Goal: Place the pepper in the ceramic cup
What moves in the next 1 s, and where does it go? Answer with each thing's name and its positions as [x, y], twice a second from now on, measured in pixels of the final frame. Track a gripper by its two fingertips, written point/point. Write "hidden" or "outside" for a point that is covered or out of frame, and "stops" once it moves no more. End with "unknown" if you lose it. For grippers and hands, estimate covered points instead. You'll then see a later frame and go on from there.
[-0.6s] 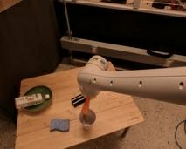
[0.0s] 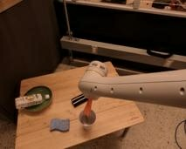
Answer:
robot's right gripper: [89, 98]/[88, 97] [93, 100]/[83, 98] [98, 102]/[81, 98]

